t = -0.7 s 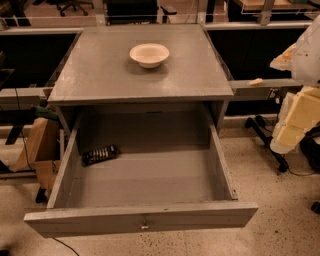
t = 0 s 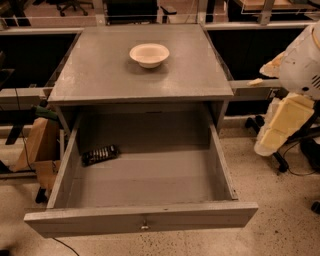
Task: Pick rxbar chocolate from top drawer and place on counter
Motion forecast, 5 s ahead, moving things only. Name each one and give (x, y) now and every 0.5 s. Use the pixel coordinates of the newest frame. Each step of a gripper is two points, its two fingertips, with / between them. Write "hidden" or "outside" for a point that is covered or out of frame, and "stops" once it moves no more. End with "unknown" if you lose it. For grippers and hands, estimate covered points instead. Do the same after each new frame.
robot gripper: (261, 152)/(261, 72) (187, 157)/(199, 93) (143, 160)/(161, 104) (121, 160)/(143, 109) (100, 161)/(125, 119) (81, 162)/(108, 127) (80, 161)/(107, 127) (83, 160)/(109, 128) (86, 159)/(111, 129) (92, 160)/(116, 129) (100, 165)/(122, 129)

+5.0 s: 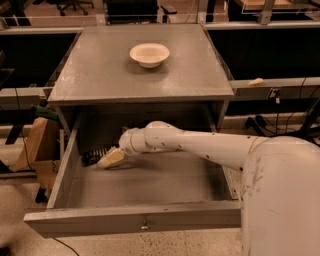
black rxbar chocolate bar: (100, 155) (99, 153) (99, 151) (101, 150) (109, 150) (122, 146) (138, 137) (144, 113) (144, 84) (133, 66) (116, 65)
robot gripper: (100, 165)/(122, 129) (97, 160)/(110, 136) (96, 157)/(105, 139) (96, 154)/(104, 141) (104, 153)/(112, 141) (117, 150)/(125, 137) (132, 140)/(142, 127) (138, 116)/(148, 101) (138, 87)/(149, 72) (128, 67)/(138, 55) (111, 66)/(121, 56)

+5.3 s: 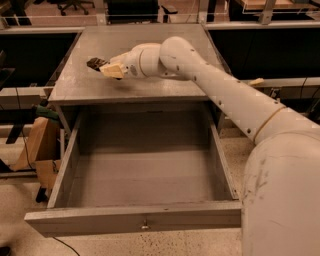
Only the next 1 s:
black rxbar chocolate bar: (104, 68) (98, 70) (98, 71)
robot gripper: (100, 69)/(110, 60) (93, 71)/(104, 62) (93, 71)/(105, 63)

